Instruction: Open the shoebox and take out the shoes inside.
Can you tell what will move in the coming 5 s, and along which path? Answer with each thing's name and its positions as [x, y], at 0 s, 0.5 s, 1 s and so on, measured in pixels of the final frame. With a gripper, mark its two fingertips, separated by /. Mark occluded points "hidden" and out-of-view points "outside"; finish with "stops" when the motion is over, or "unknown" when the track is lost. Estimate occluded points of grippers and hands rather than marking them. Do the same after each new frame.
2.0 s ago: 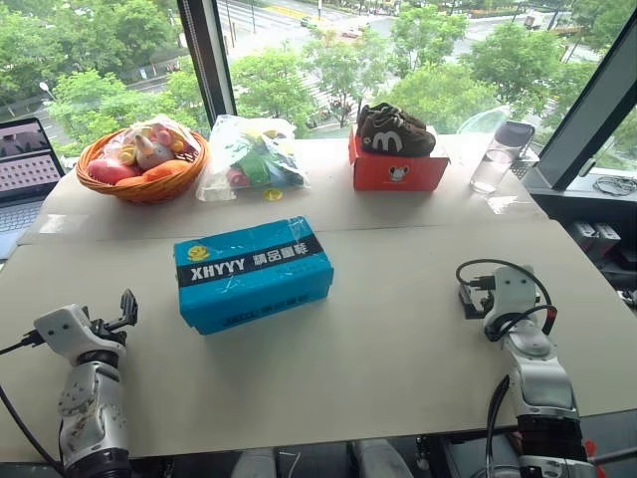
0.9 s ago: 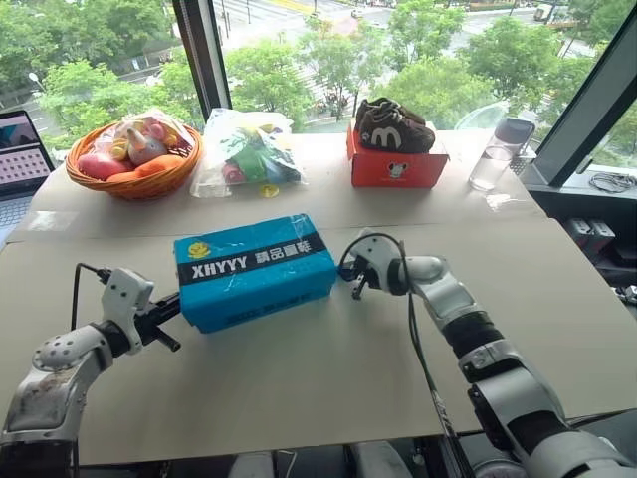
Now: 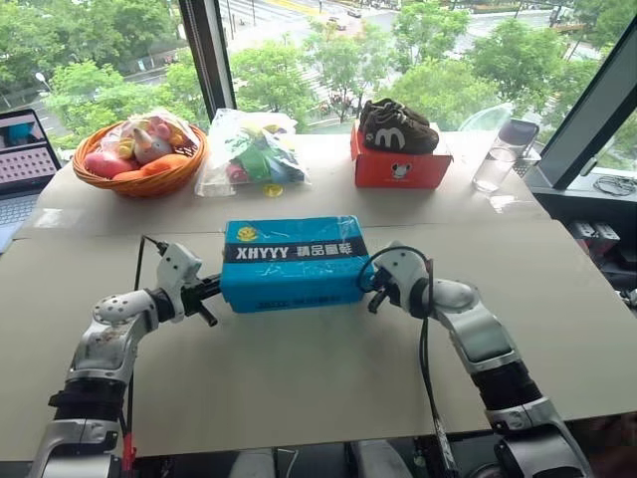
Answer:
blue shoebox with hinged lid: [296, 264] [296, 264] [296, 264] [296, 264] [297, 263] [296, 259] [284, 239] [288, 253] stops
left gripper: [232, 281]/[229, 275] [218, 301]/[215, 296] [203, 321]/[201, 317] [190, 330]/[188, 326] [196, 321]/[194, 317] [197, 320]/[195, 316] [208, 316]/[206, 312] [208, 305]/[206, 301] [192, 263]/[190, 259] [169, 251]/[167, 247] [179, 264]/[177, 260]
right gripper: [365, 281]/[369, 276] [349, 293]/[353, 288] [333, 305]/[336, 301] [321, 310]/[325, 306] [345, 293]/[349, 289] [335, 268]/[340, 264] [300, 159]/[304, 155] [305, 181]/[310, 176] [299, 230]/[309, 211] [289, 259]/[301, 225] [314, 268]/[321, 234]

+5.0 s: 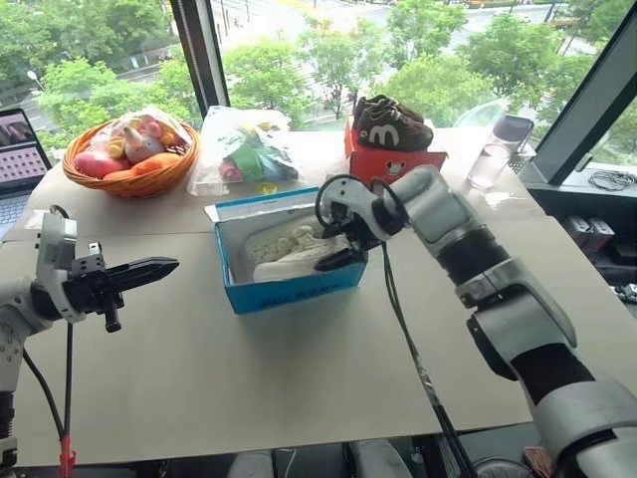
blue shoebox with hinged lid: [288, 253] [279, 259] [281, 258] [281, 258] [270, 257] [269, 256] [274, 253] [278, 247] [278, 244] [269, 255] [270, 264]
white perforated shoe: [305, 261] [296, 272] [297, 266] [297, 266] [287, 267] [283, 267] [288, 264] [290, 247] [283, 236] [273, 202] [302, 183]
white perforated shoe: [290, 245] [281, 251] [283, 250] [283, 250] [274, 249] [275, 250] [280, 249] [283, 246] [283, 246] [283, 258] [284, 266]
left gripper: [179, 264]/[177, 260] [182, 255]/[180, 251] [181, 250]/[179, 246] [182, 250]/[180, 246] [183, 250]/[181, 246] [182, 247]/[180, 243] [180, 244]/[178, 240] [181, 243]/[179, 239] [183, 245]/[181, 241] [186, 245]/[184, 241] [178, 252]/[176, 248]
right gripper: [314, 268]/[321, 234] [305, 281]/[308, 251] [302, 267]/[307, 247] [304, 265]/[307, 245] [282, 267]/[284, 236] [261, 270]/[262, 235] [271, 276]/[272, 252] [272, 261]/[278, 240] [264, 245]/[276, 228] [246, 200]/[273, 183] [279, 178]/[303, 165]

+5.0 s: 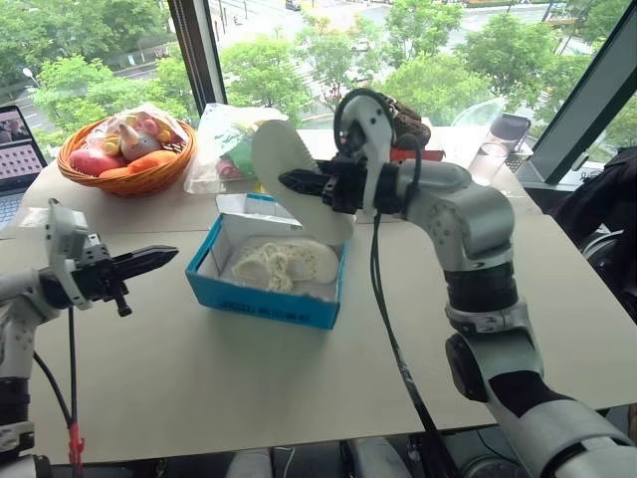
white perforated shoe: [302, 183] [377, 197] [473, 245] [471, 272] [409, 275] [396, 275] stops
white perforated shoe: [284, 266] [284, 270] [282, 272] [282, 272] [282, 272] [282, 272] [282, 272] [282, 276] [284, 282] [284, 239] [285, 186]
left gripper: [178, 252]/[176, 248] [161, 268]/[159, 264] [169, 255]/[167, 251] [176, 249]/[174, 245] [182, 250]/[180, 246] [193, 261]/[192, 257] [199, 265]/[197, 261] [198, 266]/[196, 261] [194, 267]/[192, 262] [197, 264]/[195, 260] [199, 264]/[197, 260]
right gripper: [279, 178]/[303, 165] [354, 187]/[376, 179] [427, 244]/[444, 232] [414, 274]/[436, 261] [363, 275]/[389, 260] [327, 248]/[357, 231] [274, 270]/[292, 238] [279, 276]/[291, 247] [287, 280]/[296, 260] [291, 239]/[305, 220] [299, 190]/[317, 171]

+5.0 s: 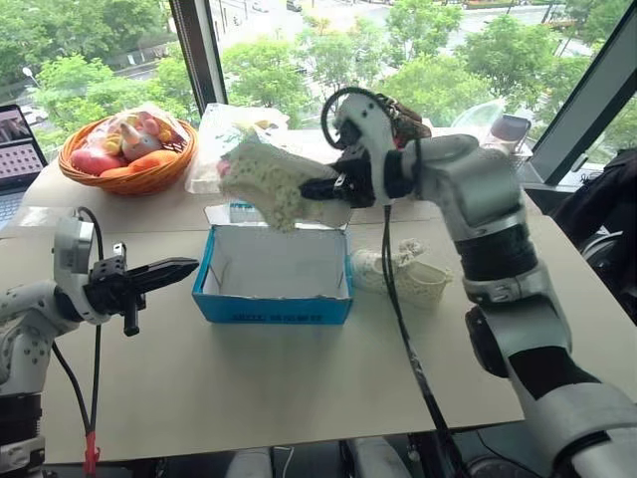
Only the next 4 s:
white perforated shoe: [285, 186] [383, 217] [420, 285] [422, 320] [428, 323] [432, 317] [434, 317] stops
left gripper: [199, 264]/[197, 260] [204, 263]/[202, 259] [208, 264]/[206, 260] [210, 265]/[208, 261] [211, 266]/[209, 261] [202, 256]/[200, 252] [159, 251]/[156, 246] [131, 268]/[128, 262] [158, 276]/[155, 270]
right gripper: [299, 190]/[317, 171] [394, 223]/[415, 208] [431, 285]/[453, 270] [429, 320]/[452, 303] [437, 314]/[456, 296] [426, 270]/[450, 251] [392, 238]/[422, 223] [390, 247]/[417, 244] [390, 253]/[418, 249]

